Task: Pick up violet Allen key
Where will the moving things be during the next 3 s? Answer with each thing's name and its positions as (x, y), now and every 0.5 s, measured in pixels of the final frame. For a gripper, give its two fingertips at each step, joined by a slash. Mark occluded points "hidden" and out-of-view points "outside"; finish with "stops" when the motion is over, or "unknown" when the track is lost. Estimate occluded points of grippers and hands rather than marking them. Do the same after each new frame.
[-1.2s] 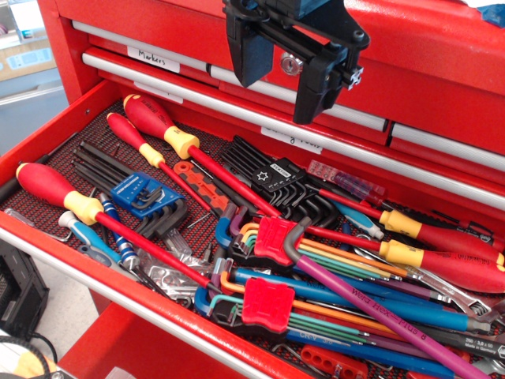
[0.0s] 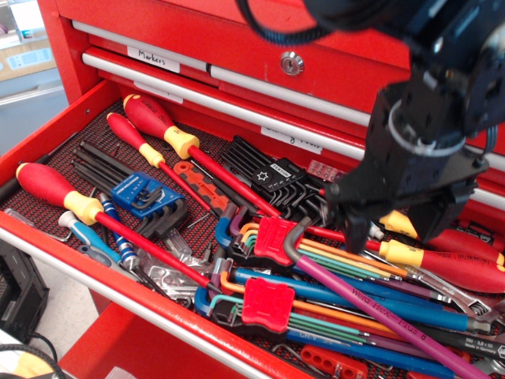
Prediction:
violet Allen key: (383, 313) (383, 313) (383, 313) (390, 306) (388, 292) (369, 260) (368, 212)
black robot gripper: (355, 252)/(426, 240) (368, 310)/(429, 287) (367, 331)/(421, 305) (378, 328)/(414, 309) (380, 307)/(400, 296) (354, 261)/(375, 253) (350, 212)/(372, 203)

